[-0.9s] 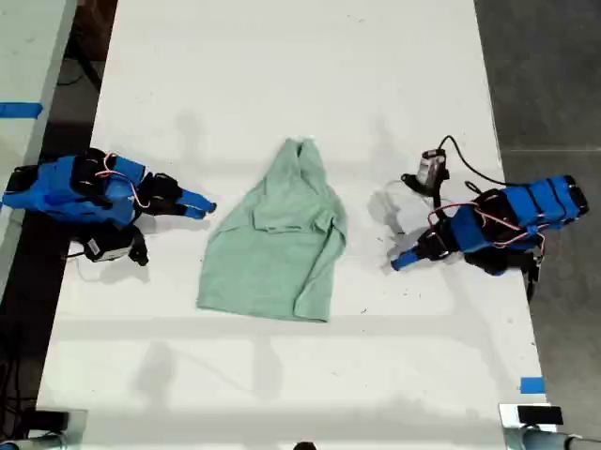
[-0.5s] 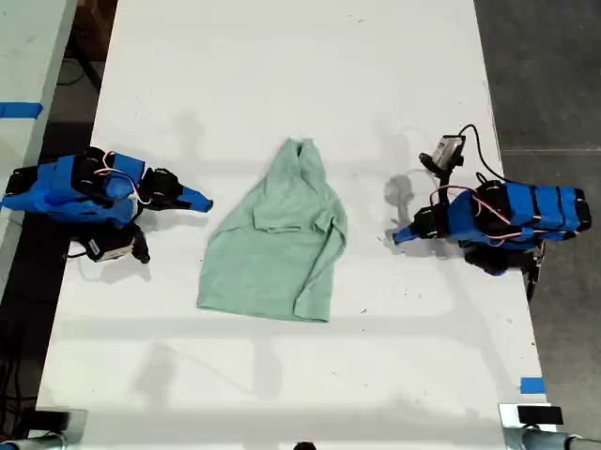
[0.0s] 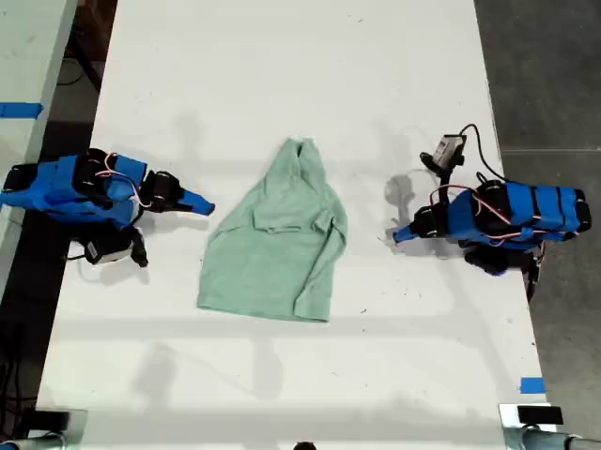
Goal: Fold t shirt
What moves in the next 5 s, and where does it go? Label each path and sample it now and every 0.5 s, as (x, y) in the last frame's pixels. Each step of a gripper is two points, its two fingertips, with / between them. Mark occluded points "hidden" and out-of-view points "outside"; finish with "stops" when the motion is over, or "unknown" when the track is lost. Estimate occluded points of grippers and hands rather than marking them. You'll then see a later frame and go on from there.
left gripper: (214, 207)/(208, 213) (226, 251)/(201, 253) (220, 260)/(199, 263) (218, 262)/(207, 263) (241, 262)/(236, 262) (276, 264)/(270, 263) (292, 263)/(283, 261) (261, 233)/(253, 235) (228, 211)/(223, 216) (213, 205)/(208, 211) (213, 205)/(208, 211)

